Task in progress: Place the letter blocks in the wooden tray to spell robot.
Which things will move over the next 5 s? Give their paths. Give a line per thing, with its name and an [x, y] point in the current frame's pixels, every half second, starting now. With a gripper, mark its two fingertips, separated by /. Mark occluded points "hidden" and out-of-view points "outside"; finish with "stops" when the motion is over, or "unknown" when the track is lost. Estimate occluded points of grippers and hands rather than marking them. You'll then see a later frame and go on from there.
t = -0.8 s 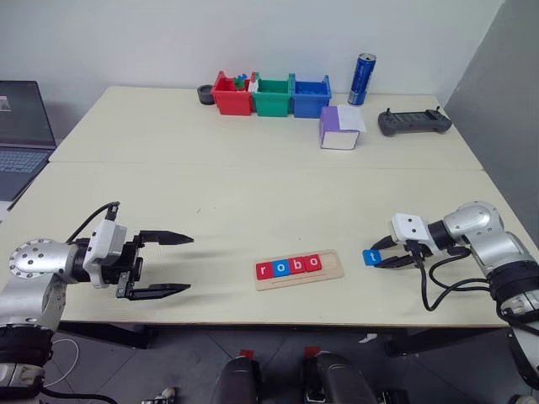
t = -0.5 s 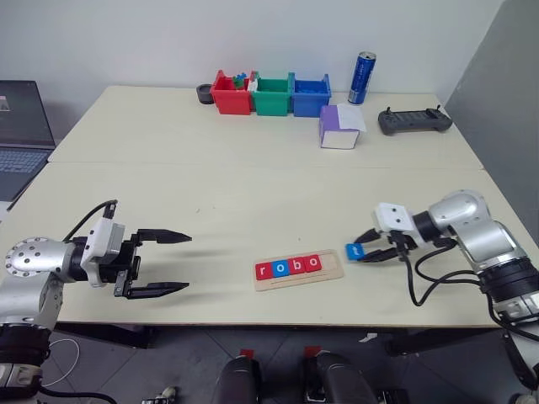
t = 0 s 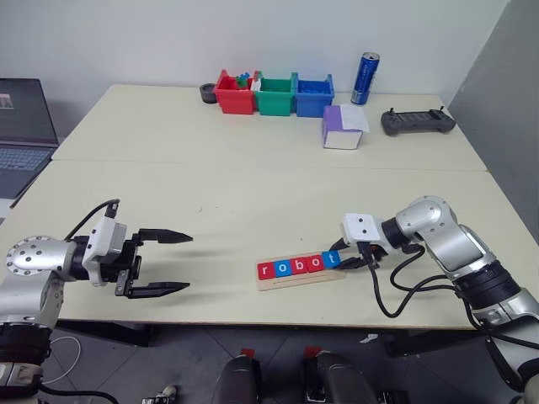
blue letter t block: [331, 259] [331, 260] [330, 261] [329, 262] [328, 262] [330, 267] [330, 267] [330, 267] [328, 269] stops
red letter r block: [264, 271] [264, 271] [264, 269] [264, 267] [264, 267] [265, 256] stops
left gripper: [194, 240]/[190, 284] [193, 239]/[190, 283] [193, 238]/[190, 283] [192, 238]/[190, 283] [190, 239]/[189, 284] [191, 235]/[189, 279] [192, 234]/[190, 279] [191, 232]/[189, 277] [179, 223]/[178, 268] [167, 213]/[168, 260] [163, 209]/[163, 257]
right gripper: [329, 250]/[333, 268] [329, 251]/[333, 268] [328, 252]/[332, 269] [327, 252]/[332, 270] [326, 252]/[331, 270] [320, 236]/[329, 272] [331, 249]/[335, 265] [347, 257]/[347, 263] [386, 244]/[385, 262] [426, 231]/[424, 260] [448, 230]/[446, 260]

